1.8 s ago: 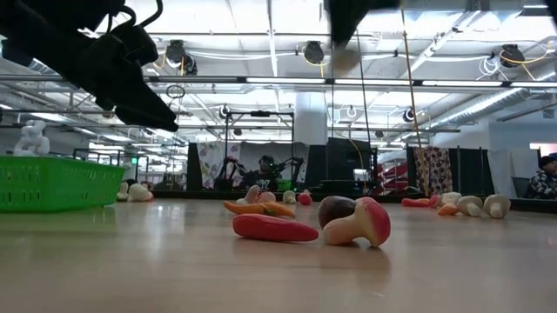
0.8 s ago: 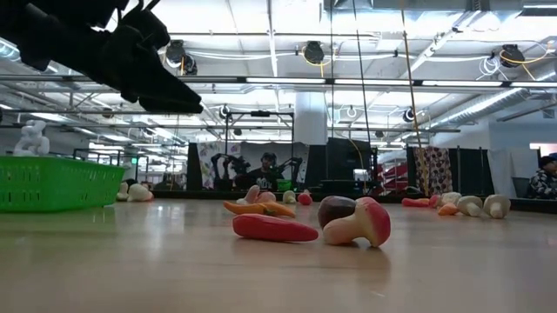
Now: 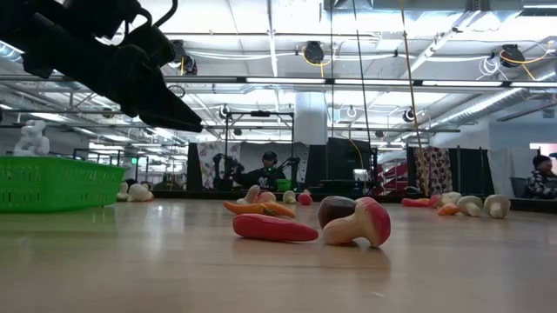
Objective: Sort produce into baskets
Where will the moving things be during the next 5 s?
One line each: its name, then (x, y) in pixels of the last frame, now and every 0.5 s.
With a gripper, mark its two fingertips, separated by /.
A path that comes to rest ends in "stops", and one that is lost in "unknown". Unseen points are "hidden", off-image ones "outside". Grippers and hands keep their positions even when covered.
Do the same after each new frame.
white mushroom: (451, 200) (451, 200) (451, 200) (451, 200) (451, 200) (451, 200) (454, 200) (457, 199) (444, 190) (407, 169) (362, 89)
robot's left gripper: (201, 129)/(198, 121) (203, 93)/(200, 83) (190, 92)/(186, 81) (181, 107)/(178, 93) (180, 105)/(177, 93) (180, 105)/(178, 93) (182, 102)/(180, 90) stops
robot's right gripper: outside outside (464, 82)/(470, 82) (443, 133)/(451, 132) (438, 161)/(454, 159) (433, 184)/(451, 184) (443, 198)/(462, 198) (454, 210)/(473, 210) (453, 211)/(470, 210) (403, 181)/(415, 185) (343, 96)/(352, 107)

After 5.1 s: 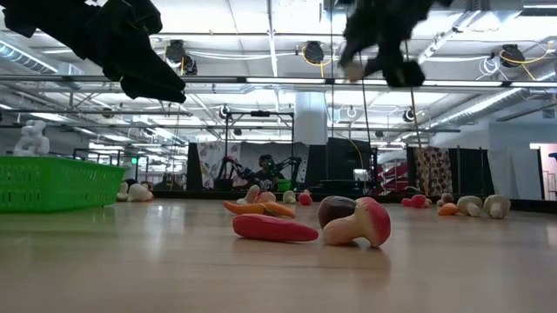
robot's left gripper: (184, 99)/(182, 87) (185, 99)/(183, 86) (194, 85)/(191, 73) (199, 83)/(198, 74) (198, 95)/(194, 83) (171, 132)/(179, 131) (137, 162)/(151, 165) (138, 180)/(150, 185) (138, 191)/(148, 197) (136, 195)/(146, 202) (133, 198)/(141, 203)
robot's right gripper: (340, 66)/(350, 81) outside outside outside outside (370, 77)/(383, 82) (348, 100)/(360, 102) (338, 100)/(351, 103) (345, 92)/(357, 98) stops

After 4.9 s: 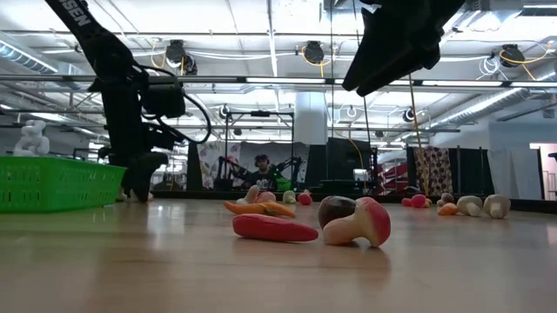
white mushroom: (140, 193) (158, 190) (192, 162) (241, 110) (354, 66) hidden hidden hidden hidden hidden hidden
robot's left gripper: (131, 198)/(141, 203) (141, 197)/(146, 200) (195, 184)/(199, 180) (241, 93)/(234, 75) (346, 120)/(342, 99) outside outside outside outside (539, 91)/outside (244, 72)/(210, 56)
robot's right gripper: (347, 89)/(359, 95) (347, 89)/(359, 95) (350, 92)/(362, 97) (359, 100)/(369, 103) (405, 92)/(418, 92) (431, 84)/(448, 82) stops

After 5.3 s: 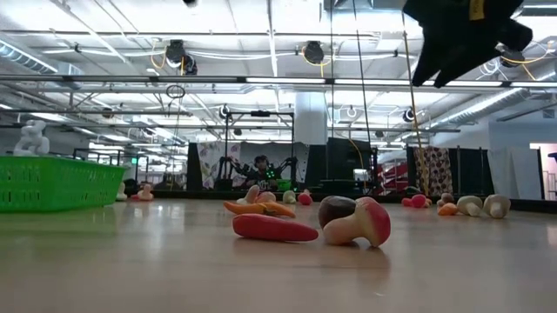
grey flat-capped mushroom: (250, 196) (250, 196) (250, 196) (250, 196) (250, 196) (250, 196) (250, 197) (238, 186) (208, 158) (173, 149) (134, 152)
robot's left gripper: (187, 4)/outside (159, 11)/outside (173, 79)/(170, 81) (233, 121)/(228, 124) (257, 174)/(254, 176) (260, 184)/(258, 186) (259, 194)/(256, 198) (258, 196)/(257, 197) (245, 160)/(245, 160) (131, 148)/(130, 148) (97, 150)/(96, 150)
robot's right gripper: (414, 86)/(433, 87) (371, 83)/(389, 88) (356, 82)/(375, 88) (356, 84)/(374, 90) (352, 89)/(369, 93) (350, 88)/(368, 92) (351, 88)/(368, 92) (350, 88)/(368, 92) (352, 90)/(369, 93) (347, 99)/(366, 105) (341, 91)/(359, 99)

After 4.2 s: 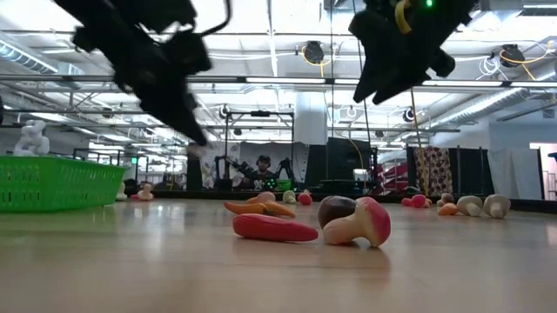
grey flat-capped mushroom: (197, 147) (158, 150) (119, 153) (80, 156) hidden hidden hidden hidden hidden hidden hidden
robot's left gripper: (200, 146)/(200, 145) (110, 148)/(109, 148) (101, 148)/(101, 148) (92, 158)/(92, 159) (86, 166)/(84, 169) (129, 126)/(129, 128) (125, 145)/(130, 147) (115, 174)/(119, 177) (121, 179)/(126, 181) (120, 189)/(124, 191) (117, 194)/(120, 196)
robot's right gripper: (356, 103)/(373, 105) (339, 93)/(357, 101) (341, 89)/(359, 98) (342, 89)/(359, 98) (340, 91)/(358, 99) (338, 94)/(356, 101) (337, 93)/(354, 100) (337, 93)/(354, 100) (337, 93)/(355, 100) (337, 93)/(355, 100) (340, 104)/(358, 110)

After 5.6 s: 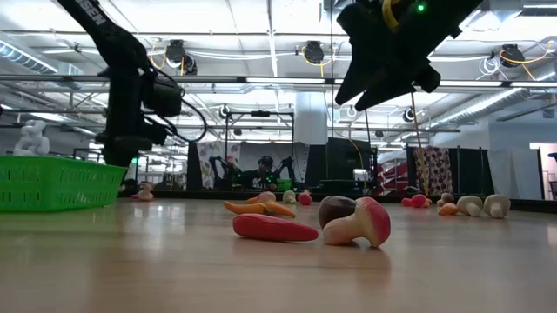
green-capped mushroom: hidden (136, 142) (101, 128) (86, 129) (75, 130) hidden hidden hidden hidden hidden hidden
robot's left gripper: (116, 184)/(117, 184) (137, 146)/(138, 143) (97, 126)/(96, 123) (91, 128)/(90, 126) (80, 131)/(75, 129) (101, 129)/(95, 123) (175, 78)/(167, 62) (226, 105)/(209, 95) (269, 123)/(246, 108) (267, 134)/(246, 123) (267, 134)/(246, 123)
robot's right gripper: (338, 105)/(355, 111) (335, 109)/(353, 115) (334, 110)/(353, 115) (334, 110)/(352, 115) (334, 110)/(352, 115) (334, 110)/(352, 115) (316, 97)/(331, 111) (310, 86)/(324, 102) (330, 110)/(339, 124) (429, 160)/(446, 156) (493, 199)/(507, 189)

